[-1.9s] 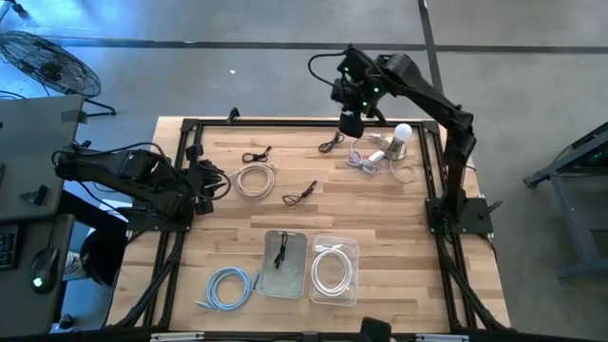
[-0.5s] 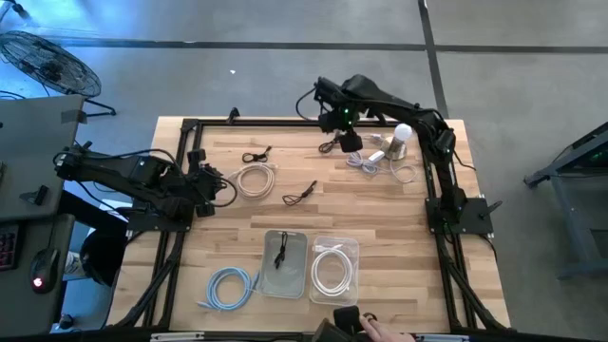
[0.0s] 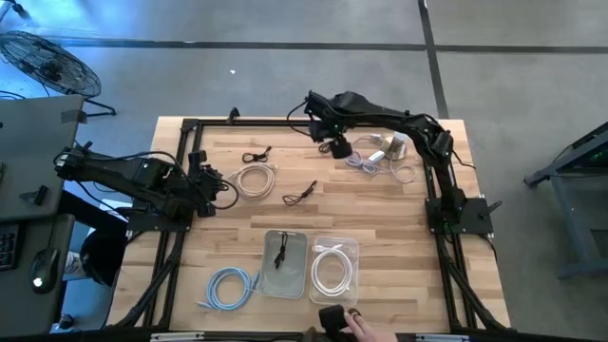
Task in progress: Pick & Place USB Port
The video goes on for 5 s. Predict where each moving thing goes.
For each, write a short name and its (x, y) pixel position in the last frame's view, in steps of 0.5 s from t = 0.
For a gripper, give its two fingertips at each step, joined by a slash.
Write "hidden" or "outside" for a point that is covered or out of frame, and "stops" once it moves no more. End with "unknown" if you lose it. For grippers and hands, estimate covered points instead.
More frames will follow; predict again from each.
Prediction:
black USB cable: (332, 143) (332, 143) hidden hidden hidden hidden (333, 143) (333, 143) hidden (303, 135) (297, 160)
robot's left gripper: (222, 175)/(224, 186) (222, 175)/(224, 185) (222, 175)/(224, 185) (222, 174)/(224, 184) (222, 174)/(224, 184) (222, 174)/(224, 185) (222, 175)/(224, 185) (222, 175)/(224, 185) (225, 175)/(227, 185) (250, 174)/(251, 186) (257, 183)/(256, 197)
robot's right gripper: (334, 143)/(329, 129) (330, 144)/(327, 130) (334, 157)/(331, 144) (331, 156)/(328, 144) (331, 159)/(327, 147) (327, 159)/(325, 147) (327, 161)/(326, 151) (327, 153)/(327, 153) (312, 141)/(312, 141) (306, 141)/(306, 141) (288, 187)/(288, 187)

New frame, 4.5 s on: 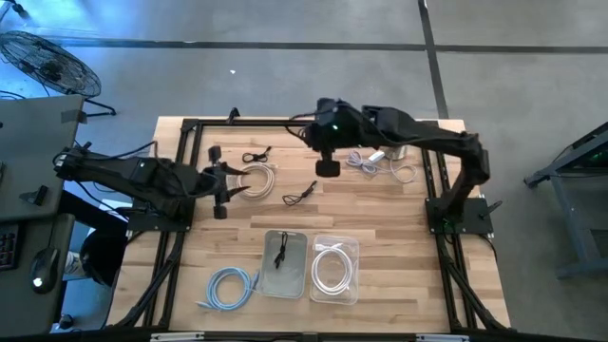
black USB cable: (303, 135) (297, 160) (290, 185) (284, 210) (284, 214) (283, 214) (284, 214) (285, 211) (286, 207) (287, 204) (287, 200)
robot's left gripper: (250, 174)/(251, 186) (257, 183)/(256, 197) (266, 174)/(266, 187) (280, 186)/(278, 199) (282, 192)/(279, 206) (287, 203)/(282, 216) (289, 196)/(284, 209) (289, 202)/(282, 215) (289, 203)/(282, 216) (297, 208)/(293, 215) (295, 209)/(295, 209)
robot's right gripper: (306, 141)/(306, 141) (288, 187)/(288, 187) (290, 216)/(289, 216) (293, 223)/(293, 223) (295, 227)/(295, 227) (294, 227)/(294, 227) (297, 231)/(297, 231) (295, 222)/(295, 222) (295, 219)/(295, 219) stops

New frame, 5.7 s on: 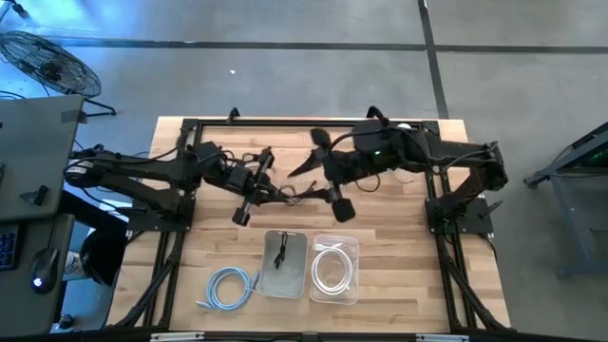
black USB cable: (287, 196) (275, 207) (274, 236) hidden hidden hidden hidden (276, 255) stops
robot's left gripper: (289, 202)/(289, 202) (269, 215)/(269, 216) (264, 247)/(264, 247) (290, 268)/(290, 268) (281, 269)/(283, 271) (280, 266)/(283, 270) (288, 247)/(289, 250) (281, 196)/(282, 200) (286, 196)/(286, 200) stops
robot's right gripper: (296, 192)/(291, 174) (319, 165)/(318, 145) (322, 168)/(322, 149) (336, 189)/(330, 172) (343, 199)/(336, 181) (346, 199)/(339, 182) (346, 198)/(339, 180) (344, 191)/(339, 173) stops

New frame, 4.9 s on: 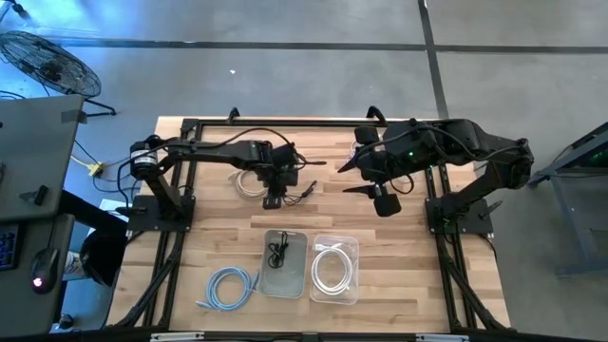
black USB cable: (299, 195) (299, 195) (299, 195) (299, 195) (295, 192) (296, 192) (287, 209) (286, 248) (284, 269) stops
robot's left gripper: (286, 192)/(285, 197) (287, 197)/(286, 201) (287, 194)/(286, 198) (287, 195)/(286, 199) (282, 195)/(282, 195) (285, 187)/(285, 187) (271, 208)/(271, 208) (271, 257)/(271, 257) (276, 274)/(276, 274) (273, 262)/(273, 262) (275, 256)/(276, 262)
robot's right gripper: (344, 191)/(339, 174) (344, 191)/(339, 174) (344, 191)/(339, 174) (336, 203)/(331, 188) (331, 206)/(326, 190) (337, 204)/(333, 191) (361, 215)/(355, 201) (381, 226)/(373, 212) (390, 241)/(381, 227) (392, 244)/(382, 230) (393, 244)/(384, 231)

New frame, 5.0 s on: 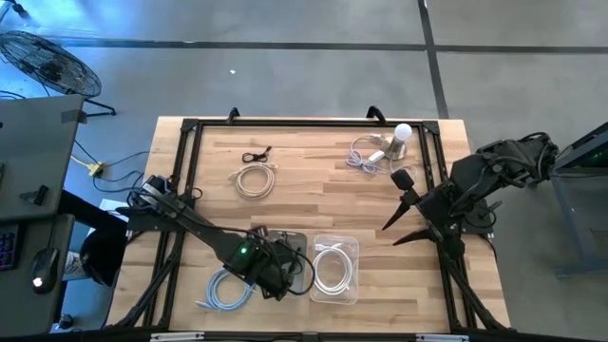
coiled off-white cable: (254, 181) (254, 181) (254, 181) (254, 181) (254, 181) (254, 181) (252, 179) (250, 177) (250, 171) (261, 161) (277, 179)
robot's left gripper: (275, 256)/(276, 262) (266, 240)/(269, 251) (261, 199)/(263, 211) (234, 179)/(235, 191) (247, 178)/(245, 189) (248, 180)/(244, 190) (246, 187)/(242, 197) (245, 194)/(243, 198) (252, 190)/(252, 190) (271, 182)/(271, 183) (278, 213)/(277, 214)
robot's right gripper: (393, 244)/(384, 231) (393, 244)/(384, 231) (392, 242)/(383, 229) (385, 230)/(377, 217) (376, 214)/(371, 200) (373, 208)/(368, 193) (371, 204)/(368, 190) (370, 204)/(367, 189) (370, 202)/(367, 188) (365, 183)/(365, 168) (353, 173)/(354, 149)

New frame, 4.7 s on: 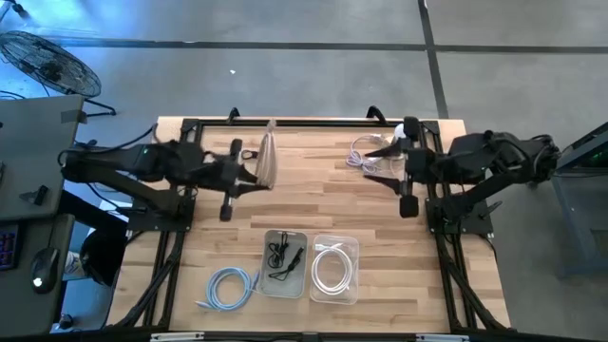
coiled off-white cable: (267, 158) (284, 193) (290, 202) (293, 206) (296, 210) (296, 217) (295, 218) (292, 206) (295, 199) (323, 167) (337, 181)
robot's left gripper: (270, 186)/(269, 187) (282, 226)/(282, 227) (290, 237)/(290, 238) (294, 243)/(294, 244) (296, 243)/(295, 244) (296, 244)/(295, 245) (298, 241)/(297, 242) (283, 218)/(280, 228) (267, 202)/(262, 218) (251, 184)/(249, 200) (238, 167)/(237, 182)
robot's right gripper: (363, 174)/(364, 156) (341, 182)/(341, 157) (321, 196)/(317, 172) (313, 198)/(307, 175) (313, 203)/(307, 184) (312, 201)/(311, 198) (310, 195)/(309, 193) (310, 191)/(309, 188) (314, 182)/(313, 179) (344, 155)/(344, 152) (354, 173)/(355, 170)

